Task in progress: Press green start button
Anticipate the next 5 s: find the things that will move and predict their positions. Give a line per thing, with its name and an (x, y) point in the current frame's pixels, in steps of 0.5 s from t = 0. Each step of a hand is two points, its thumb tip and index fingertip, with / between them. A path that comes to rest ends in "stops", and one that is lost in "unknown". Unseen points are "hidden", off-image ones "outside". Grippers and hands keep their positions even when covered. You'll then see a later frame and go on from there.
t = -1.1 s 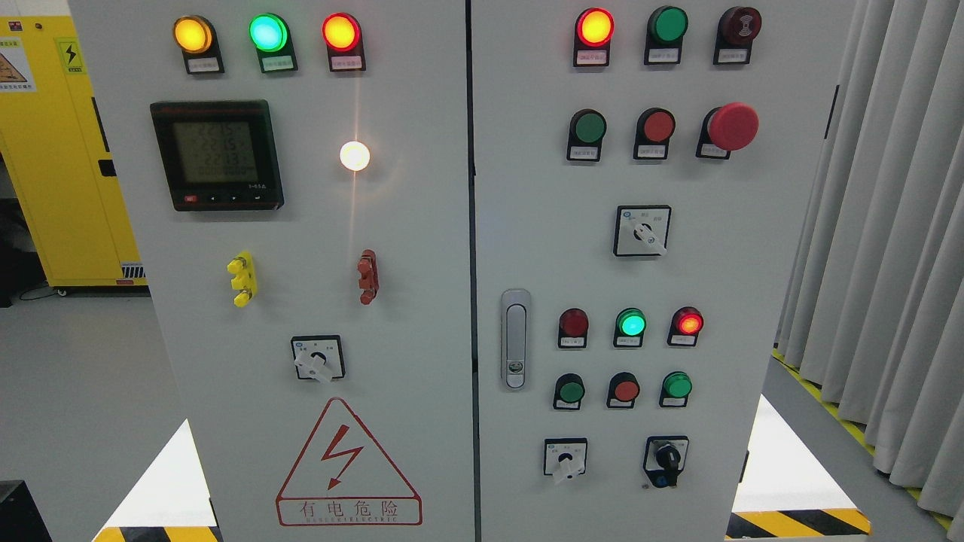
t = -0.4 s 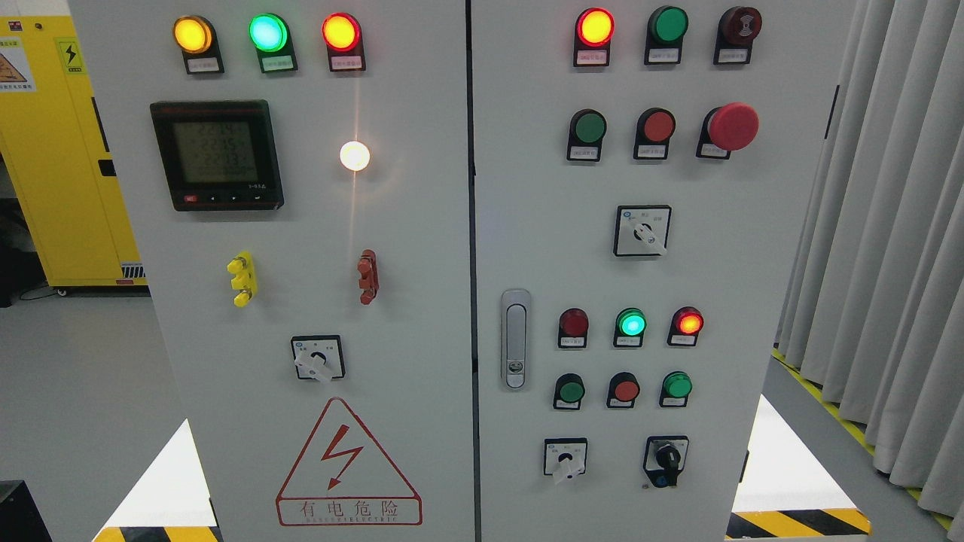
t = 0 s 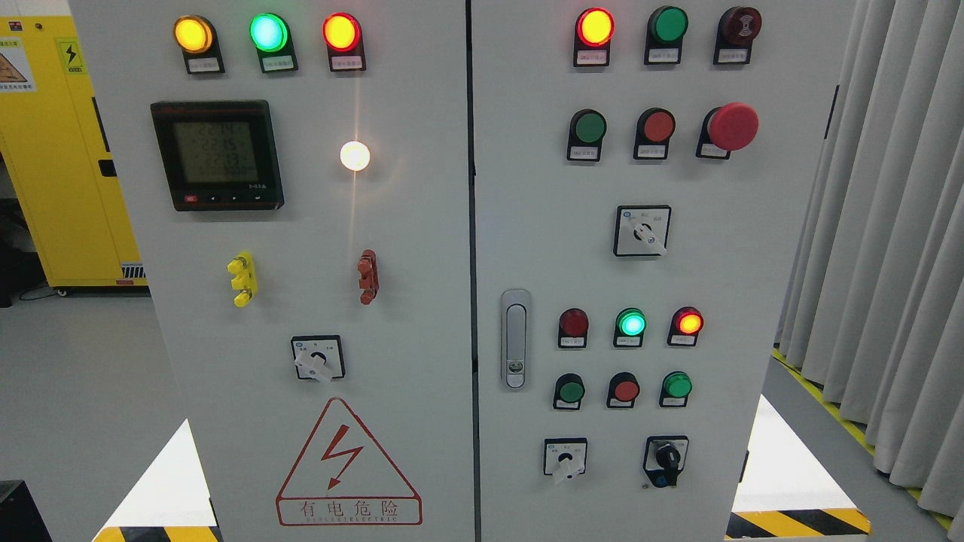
robot hand: outside (560, 540)/(562, 522) (568, 519)/(574, 441) (571, 500)/(575, 426) (575, 481)/(576, 410) (578, 462)/(577, 394) (575, 459)/(575, 392) (575, 459)/(576, 393) (580, 457)/(578, 393) (587, 465)/(583, 405) (589, 487)/(591, 428)

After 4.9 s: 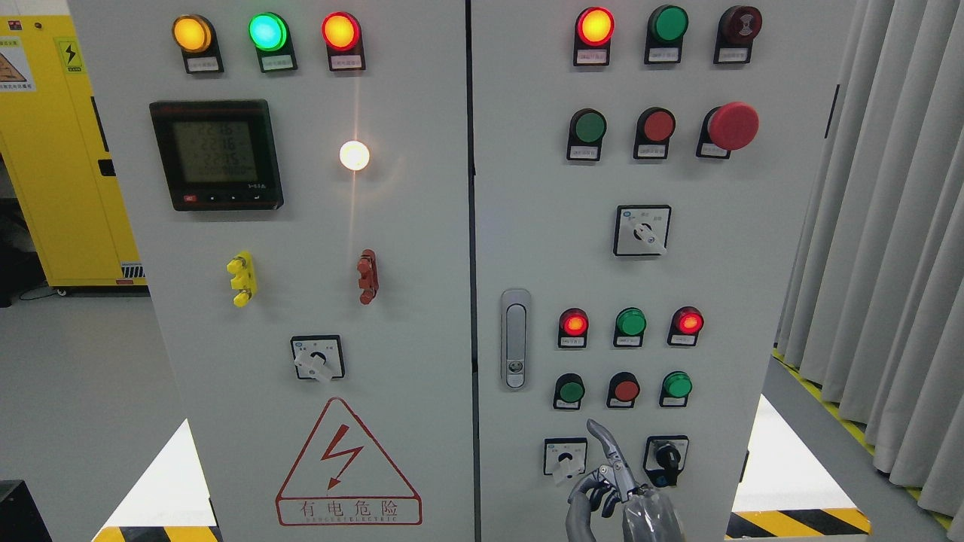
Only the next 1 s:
robot hand: (592, 477)/(589, 423) (578, 525)/(600, 446) (568, 539)/(601, 441)

